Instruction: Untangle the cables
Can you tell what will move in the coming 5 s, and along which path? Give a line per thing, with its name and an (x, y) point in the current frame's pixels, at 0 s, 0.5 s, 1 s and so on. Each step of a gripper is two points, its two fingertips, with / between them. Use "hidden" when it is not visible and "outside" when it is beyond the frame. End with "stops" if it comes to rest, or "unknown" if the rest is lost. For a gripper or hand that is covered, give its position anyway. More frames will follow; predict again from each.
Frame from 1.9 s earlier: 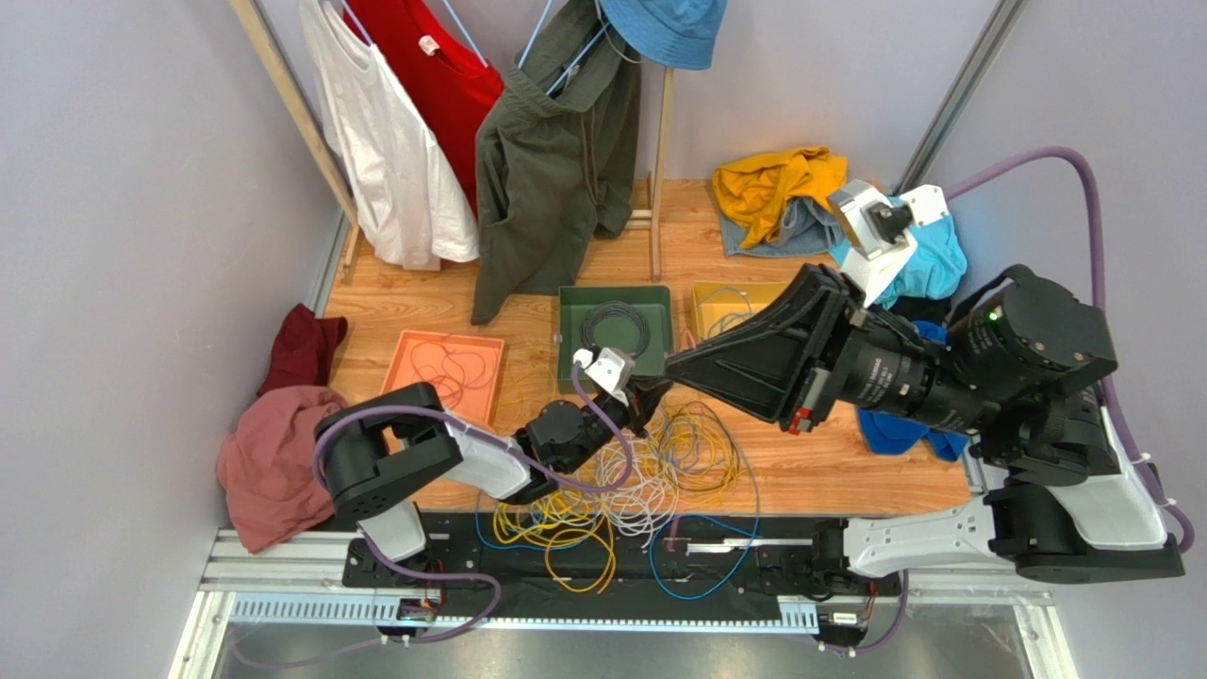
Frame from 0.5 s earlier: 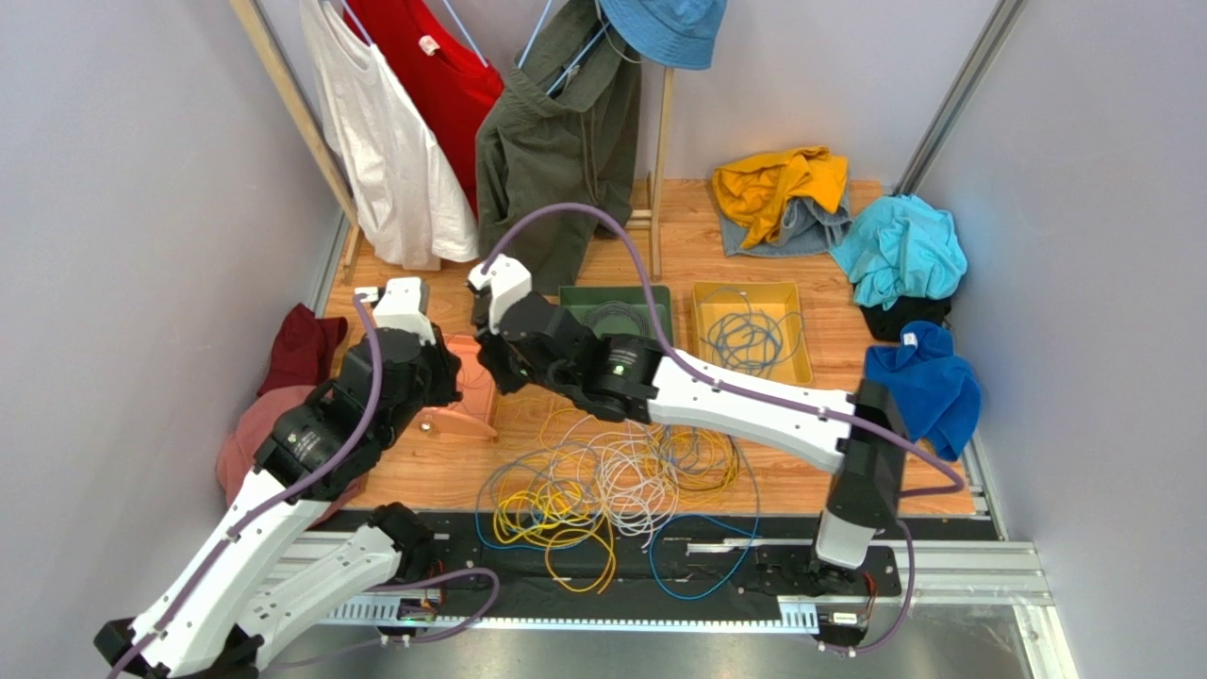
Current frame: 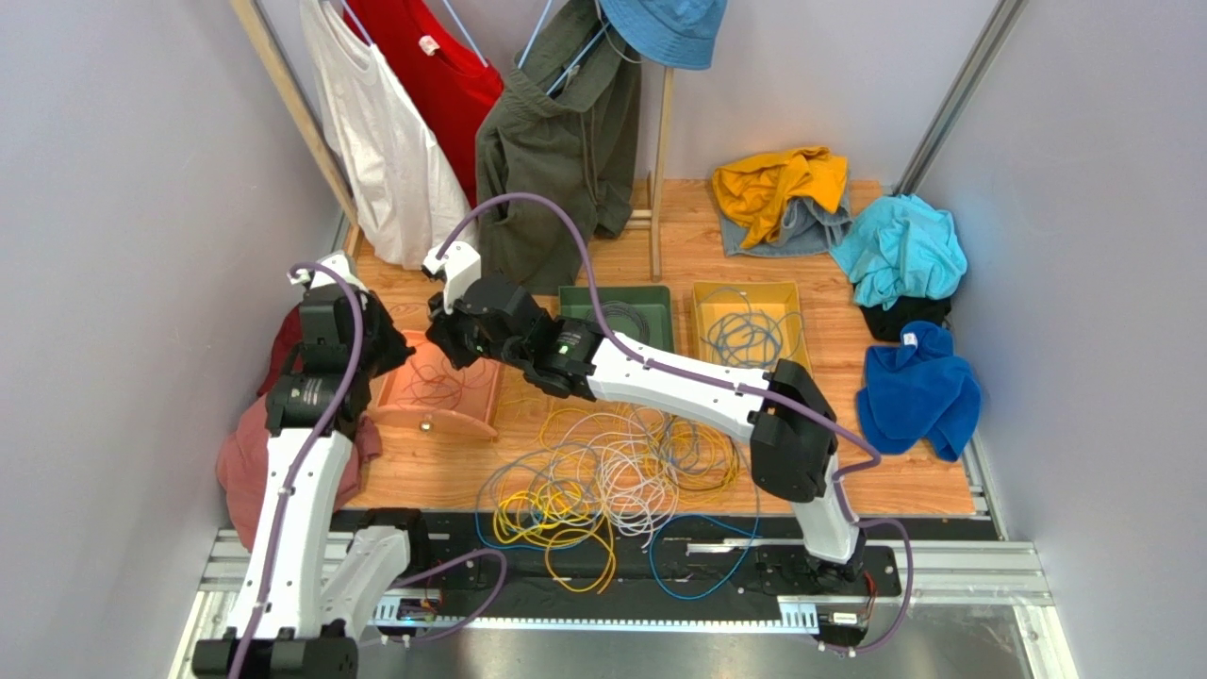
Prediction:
yellow cable: (571, 530) (571, 530) (571, 530) (571, 530) (571, 530) (571, 530) (571, 530) (571, 530) (571, 524) (575, 471) (634, 398)
blue cable: (636, 530) (636, 530) (636, 530) (636, 530) (636, 530) (636, 530) (636, 530) (636, 530) (636, 530) (639, 526) (662, 524)
robot's left gripper: (399, 338)/(399, 338) (385, 327)/(385, 327) (391, 352)/(391, 352) (412, 373)/(413, 373) (380, 376)/(400, 355) (367, 352)/(387, 330) (446, 370)/(463, 361) (473, 408)/(489, 402) (476, 409)/(491, 404) (485, 403)/(498, 398) (546, 379)/(563, 380)
robot's right gripper: (432, 329)/(432, 329) (427, 310)/(427, 310) (419, 335)/(419, 335) (440, 395)/(453, 384) (457, 405)/(480, 380) (458, 345)/(489, 320) (575, 416)/(604, 398) (573, 504)/(597, 477) (581, 515)/(581, 515) (632, 395)/(632, 395) (705, 321)/(705, 321)

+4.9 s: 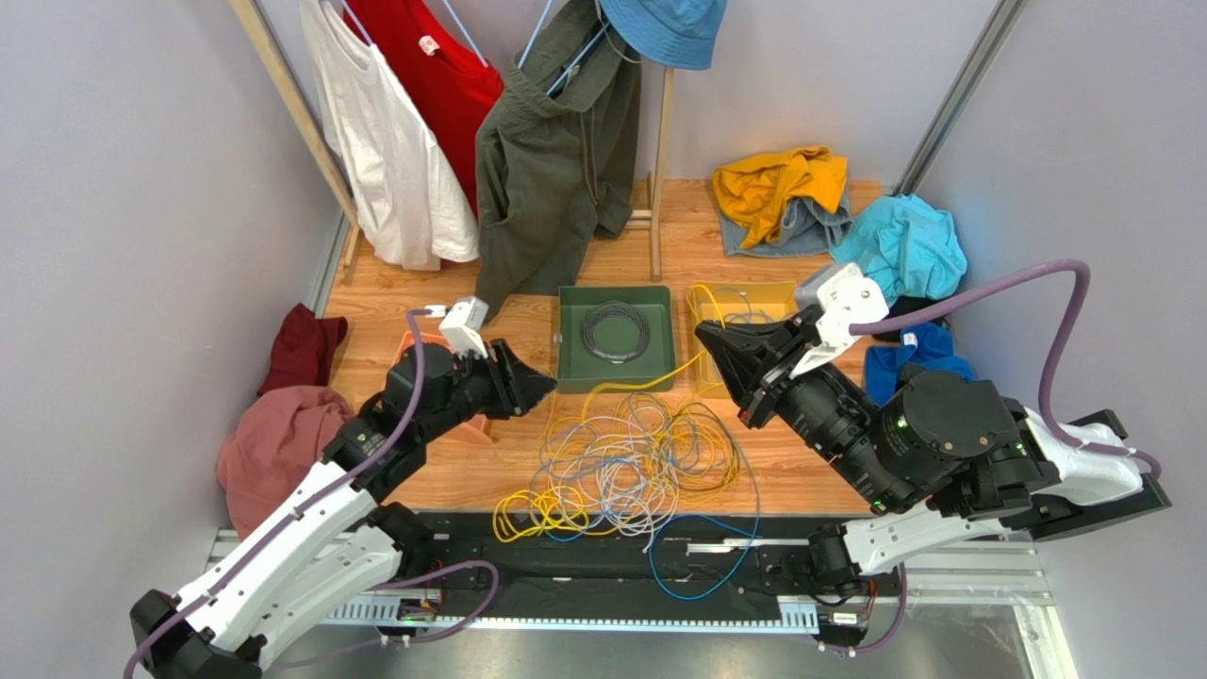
yellow cable: (619, 409) (757, 306) (742, 304) (704, 293) (618, 301) (604, 271) (598, 284) (602, 314) (606, 330) (594, 330) (597, 332)
robot's left gripper: (540, 380)/(555, 380) (590, 365)/(614, 390) (636, 383)/(658, 418) (561, 393)/(599, 403) (515, 424)/(561, 421) (513, 428)/(556, 425) (515, 437)/(557, 435) stops
robot's right gripper: (703, 325)/(703, 325) (814, 241)/(814, 241) (794, 227)/(794, 227) (742, 233)/(742, 233) (643, 195)/(643, 195) (620, 168)/(620, 168) (621, 243)/(621, 243) (624, 304)/(624, 304) (629, 306)/(629, 306) (627, 328)/(627, 328) (634, 331)/(634, 331)

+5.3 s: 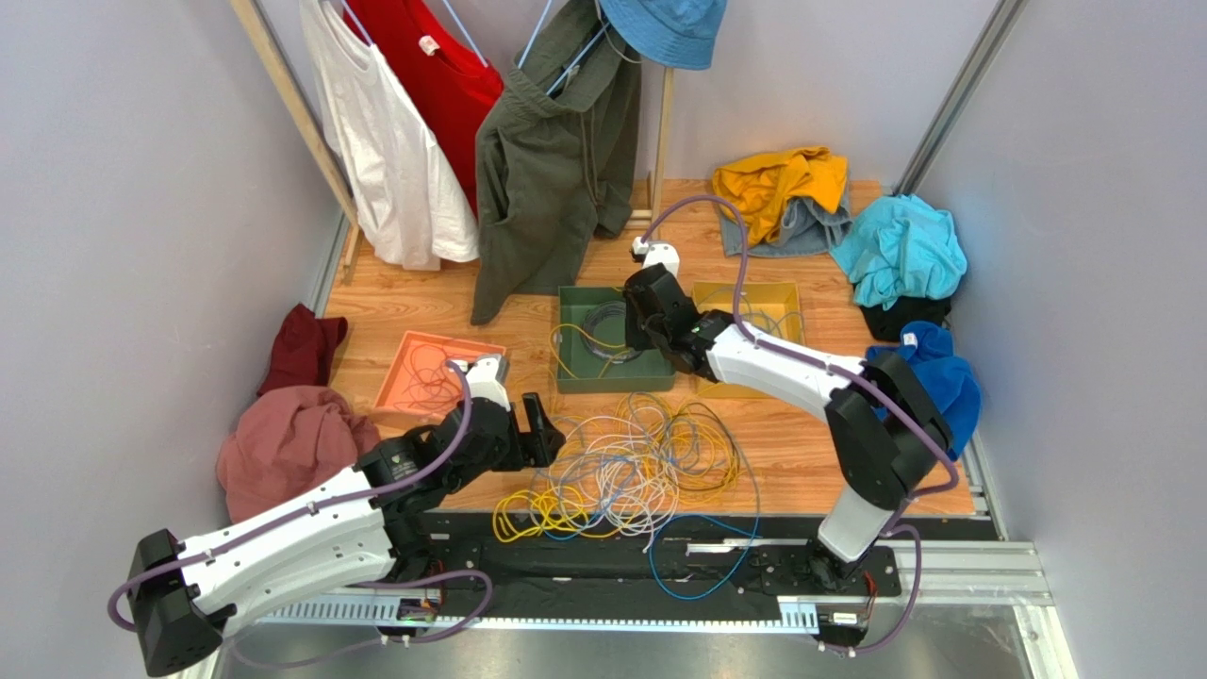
yellow cable: (598, 332) (616, 299) (593, 301) (607, 321) (616, 323) (615, 329) (615, 337) (618, 344) stops
yellow cable: (607, 492) (607, 492) (607, 492) (607, 492) (607, 492) (607, 492) (607, 492) (607, 492) (607, 492) (607, 492) (619, 464)
robot's right gripper: (631, 325)/(631, 325) (631, 250)/(631, 250) (612, 226)/(612, 226) (618, 258)/(618, 258) (625, 266)/(625, 266) (635, 325)/(635, 325) (633, 343)/(635, 342) (634, 318)/(669, 315) (639, 453)/(669, 442) (650, 480)/(660, 476) (655, 451)/(655, 451)

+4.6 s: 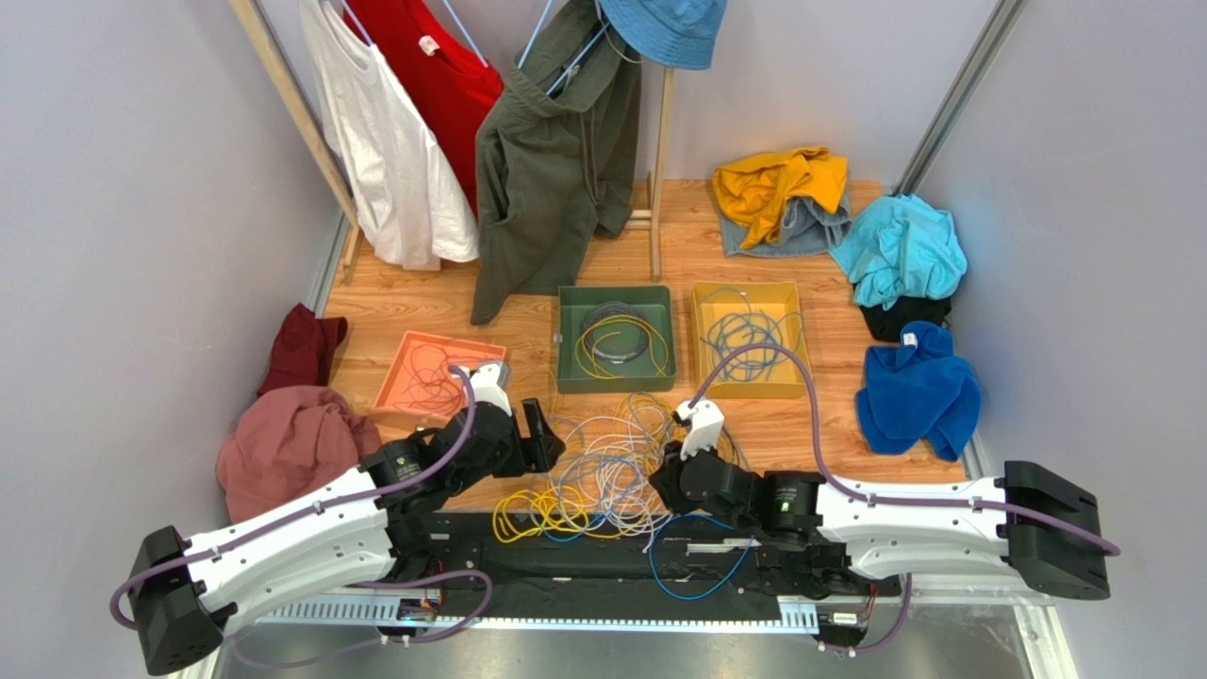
yellow cable: (607, 492) (622, 456) (631, 350) (659, 299) (665, 289) (651, 295) (640, 301) (623, 289) (610, 291) (624, 323) (613, 326)
robot's left gripper: (523, 447)/(562, 444) (521, 445)/(559, 441) (519, 433)/(557, 430) (549, 412)/(583, 424) (570, 386)/(598, 416) (598, 391)/(622, 427) (539, 385)/(571, 406) (568, 400)/(597, 434) (580, 396)/(610, 433) (593, 371)/(593, 371) (606, 268)/(606, 268)
robot's right gripper: (651, 479)/(654, 478) (666, 418)/(666, 418) (697, 261)/(697, 261) (719, 194)/(719, 194) (704, 206)/(704, 206) (686, 217)/(686, 217) (683, 228)/(683, 228) (659, 206)/(659, 206) (638, 216)/(638, 216) (688, 255)/(688, 255) (642, 254)/(642, 254)

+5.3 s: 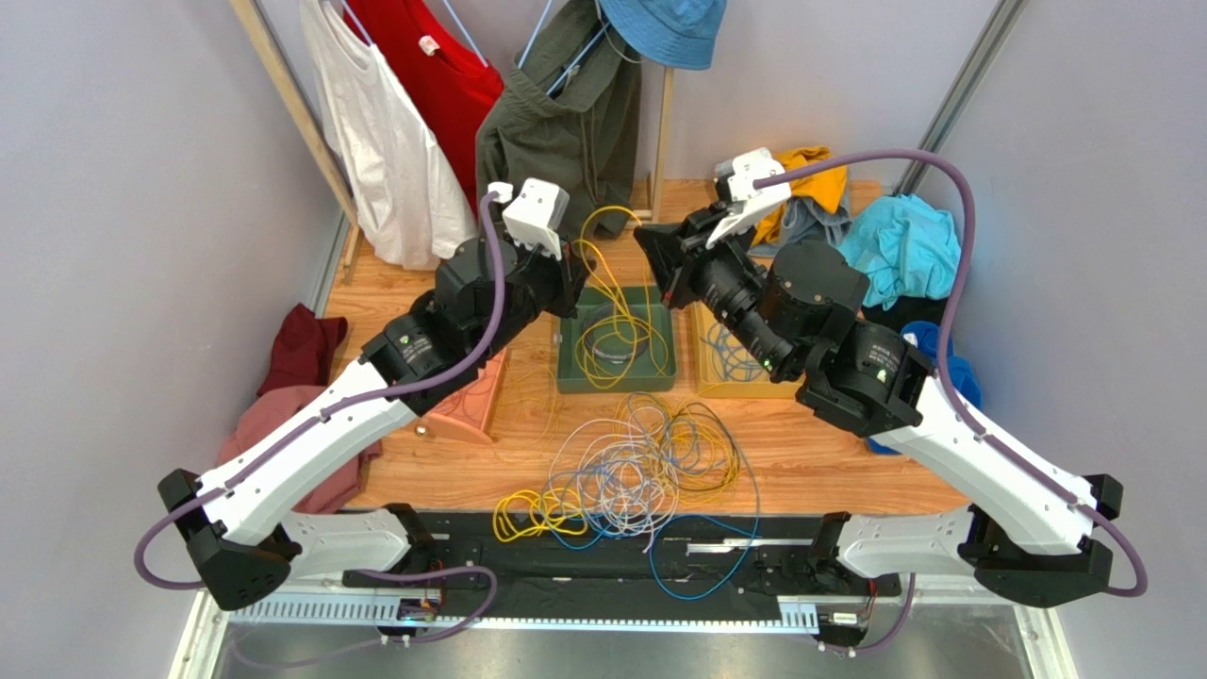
yellow cable: (613, 307) (609, 307) (609, 315) (610, 328) (607, 338) (605, 341) (601, 346) stops
robot's left gripper: (593, 261)/(593, 261) (593, 249)/(593, 249) (603, 265)/(603, 265) (598, 291)/(598, 291) (570, 323)/(588, 321) (556, 322)/(588, 322) (539, 318)/(573, 317) (521, 325)/(554, 323) (489, 346)/(522, 340) (483, 362)/(516, 356) (476, 364)/(509, 358)
robot's right gripper: (642, 227)/(642, 227) (635, 228)/(635, 228) (632, 252)/(632, 252) (632, 283)/(632, 283) (635, 304)/(649, 304) (650, 290)/(676, 290) (629, 327)/(644, 326) (580, 350)/(604, 341) (561, 396)/(581, 381) (593, 424)/(610, 410) (593, 412)/(606, 401)

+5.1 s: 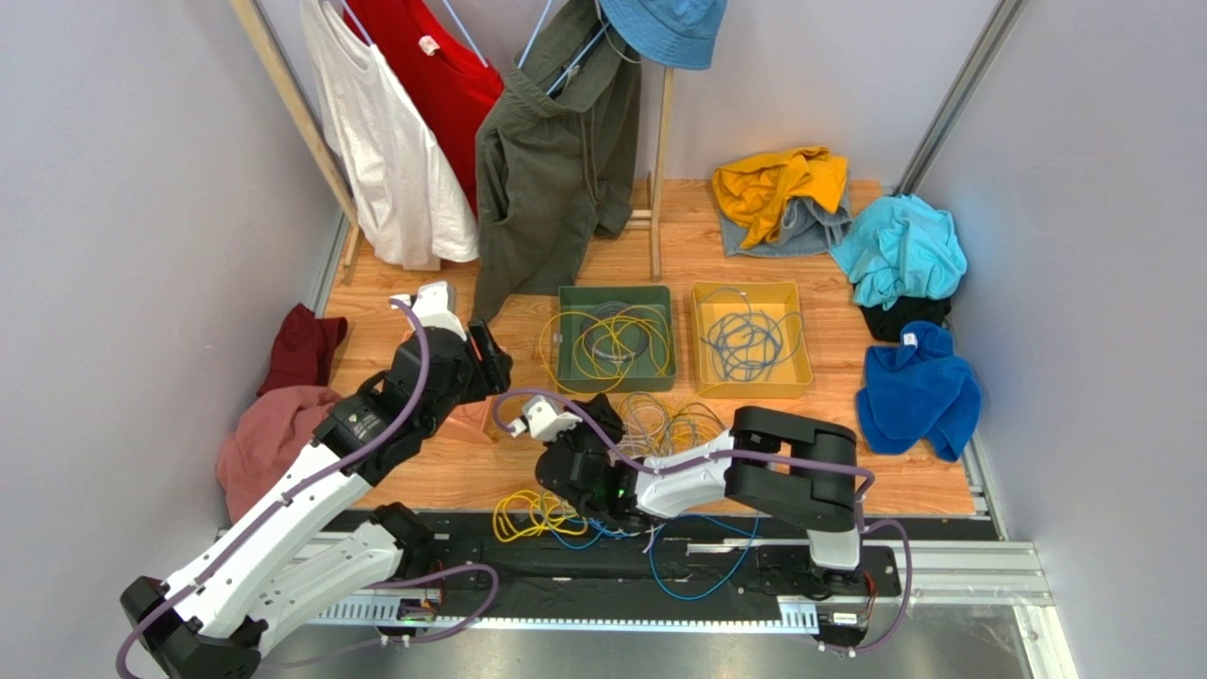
robot's left gripper: (476, 364)/(508, 358) (473, 364)/(505, 357) (489, 370)/(524, 362) (531, 344)/(559, 332) (553, 344)/(563, 339) (552, 309)/(552, 309) (613, 288)/(613, 288) (588, 311)/(605, 307) (545, 276)/(590, 270) (528, 424)/(574, 426) (526, 422)/(570, 419)
robot's right gripper: (594, 400)/(603, 393) (602, 368)/(602, 368) (588, 296)/(605, 292) (625, 326)/(640, 322) (641, 350)/(655, 346) (642, 355)/(654, 352) (650, 353)/(662, 350) (652, 362)/(664, 359) (646, 370)/(658, 366) (642, 394)/(652, 390) (648, 404)/(658, 400)

